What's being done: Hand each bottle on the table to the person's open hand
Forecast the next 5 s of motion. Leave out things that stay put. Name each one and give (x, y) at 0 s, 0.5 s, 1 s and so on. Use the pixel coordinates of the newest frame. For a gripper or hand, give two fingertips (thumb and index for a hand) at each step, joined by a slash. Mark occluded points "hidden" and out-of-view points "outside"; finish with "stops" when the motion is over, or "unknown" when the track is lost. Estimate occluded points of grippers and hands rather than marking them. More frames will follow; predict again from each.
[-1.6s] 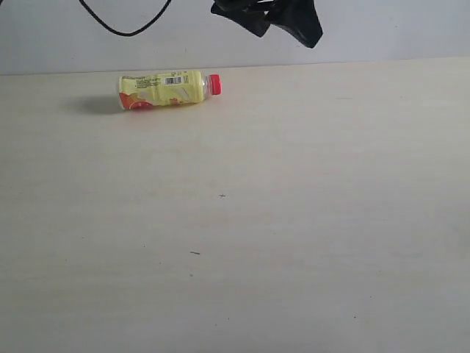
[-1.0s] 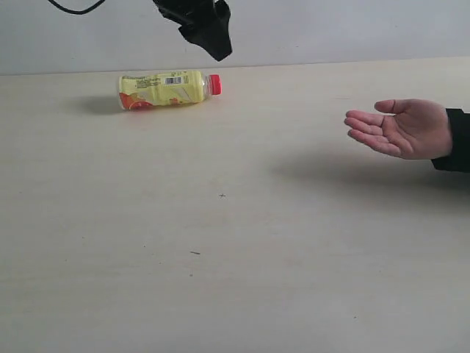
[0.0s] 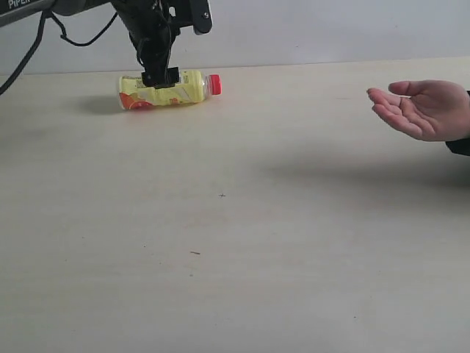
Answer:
yellow bottle with red cap: (168, 90) (168, 90) (168, 90) (168, 90) (168, 90) (168, 90) (169, 92) (170, 93) (168, 88) (164, 78) (184, 81)
person's hand: (389, 88)/(368, 90) (387, 89)/(366, 93) (386, 90)/(364, 95) (384, 92)/(362, 97) (382, 94)/(359, 101) (381, 96)/(358, 103) (380, 96)/(357, 104) (380, 96)/(357, 105) (379, 97)/(355, 106) (379, 98)/(354, 109) (379, 98)/(347, 114)
robot's left gripper: (173, 36)/(179, 90) (175, 49)/(182, 100) (181, 53)/(187, 103) (189, 52)/(200, 99) (179, 48)/(189, 93) (178, 71)/(187, 115) (178, 78)/(184, 123) (180, 88)/(183, 116) (179, 90)/(187, 116) (173, 75)/(185, 101) (190, 76)/(208, 103)

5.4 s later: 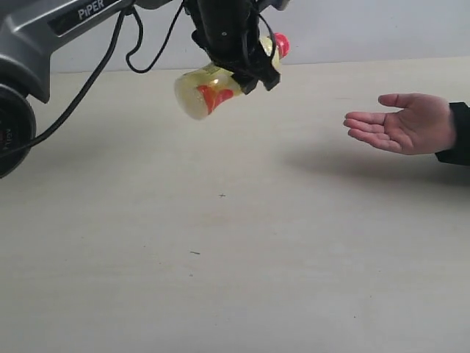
yellow bottle with red cap: (229, 79) (314, 94) (408, 101) (424, 107) (426, 121) (424, 123) (420, 122) (427, 112) hidden hidden hidden
person's hand: (378, 99)/(346, 115) (380, 101)/(347, 115) (389, 102)/(358, 117) (394, 105)/(361, 117) (403, 111)/(369, 126) (402, 111)/(366, 126) (398, 109)/(360, 122) (408, 95)/(374, 107) outside outside outside
robot's left gripper: (233, 67)/(261, 94) (312, 79)/(361, 103) (409, 91)/outside (423, 113)/outside (430, 134)/outside (426, 135)/outside (413, 136)/outside (397, 126)/outside (446, 114)/(447, 115) outside (272, 88)/(273, 88)

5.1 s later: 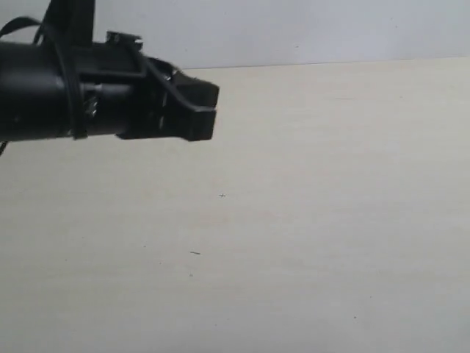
robot's left gripper: (228, 99)/(229, 99) (196, 137)/(196, 137) (179, 116)/(179, 116) outside outside outside outside outside stops

